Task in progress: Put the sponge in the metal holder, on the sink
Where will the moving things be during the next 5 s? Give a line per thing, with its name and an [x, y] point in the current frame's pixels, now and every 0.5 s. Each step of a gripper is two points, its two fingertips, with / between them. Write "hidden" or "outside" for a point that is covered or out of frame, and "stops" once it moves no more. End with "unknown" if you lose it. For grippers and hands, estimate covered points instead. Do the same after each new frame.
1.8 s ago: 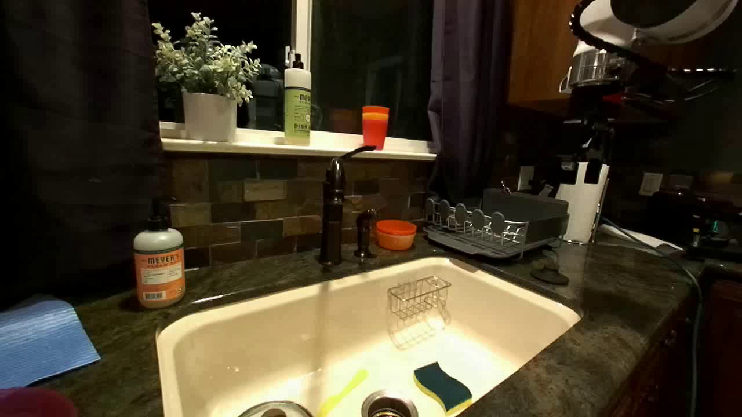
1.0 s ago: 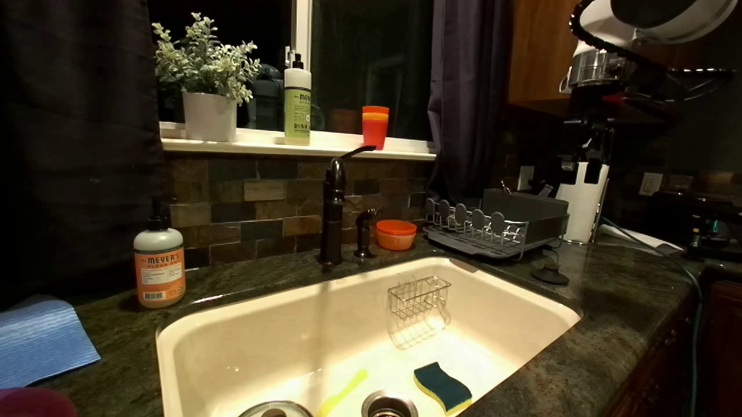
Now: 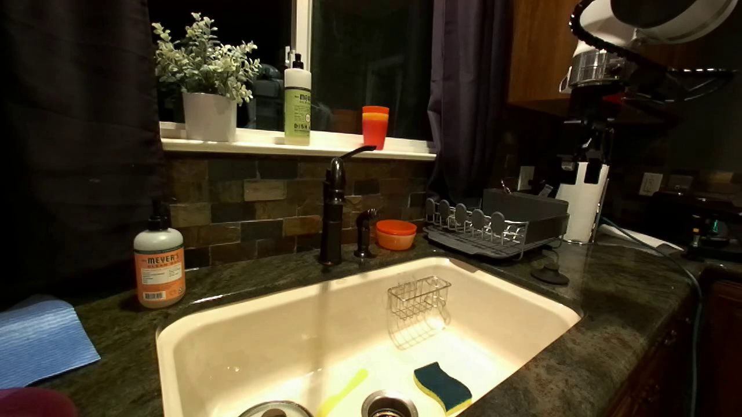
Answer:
gripper: [592, 183]/[570, 184] [592, 183]/[570, 184] [592, 183]/[570, 184] [580, 193]/[558, 195] [574, 200]/[551, 203] [554, 209]/[526, 212] [539, 242]/[507, 249] [539, 252]/[506, 260] [533, 272]/[501, 279] [501, 296]/[471, 303] [499, 306]/[470, 314]

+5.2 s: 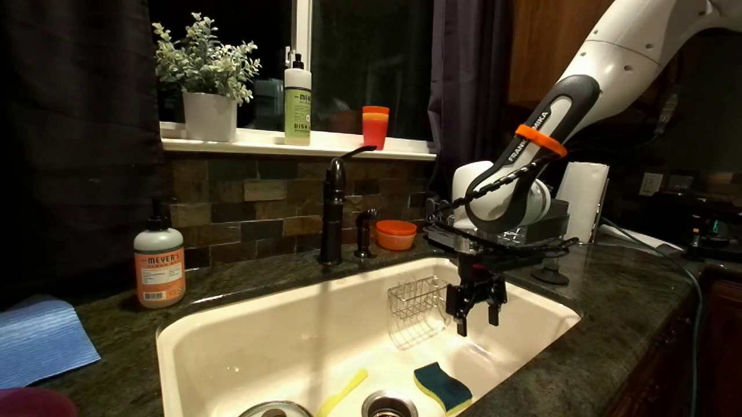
green and yellow sponge: [443, 388] [443, 388] [443, 388] [443, 390] [442, 388] [441, 386] [441, 387] [441, 388] [440, 387] [440, 379] [442, 356]
gripper: [494, 324]/[465, 334] [466, 354]/[438, 367] [448, 361]/[426, 373] [437, 372]/[429, 377] [433, 371]/[433, 371] [427, 355]/[427, 355] [434, 358]/[421, 366] [433, 366]/[406, 386] [426, 370]/[410, 385] [419, 369]/[417, 372] [425, 340]/[423, 341]

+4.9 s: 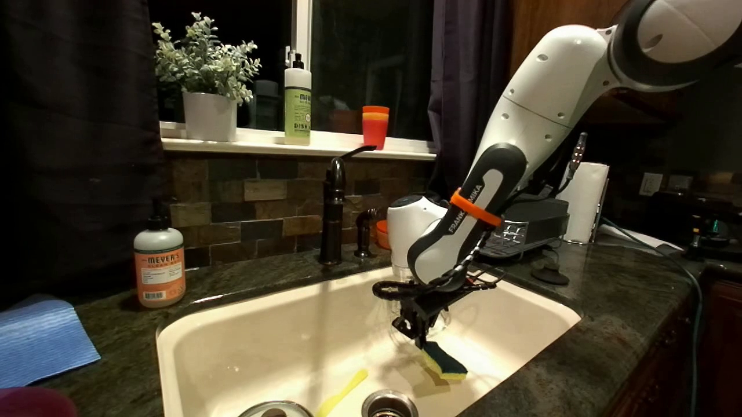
green and yellow sponge: [442, 360] [443, 327] [434, 294] [422, 263] [418, 262] [414, 262] [409, 263] [409, 285] stops
gripper: [423, 345]/[421, 346] [434, 314]/[431, 315] [419, 268]/[417, 268] [414, 242]/[412, 242] [415, 241]/[413, 241] [409, 244]/[407, 244] [408, 245]/[404, 245] [410, 246]/[388, 245] [439, 255]/[406, 254] [472, 257]/[437, 259] [491, 245]/[454, 252]

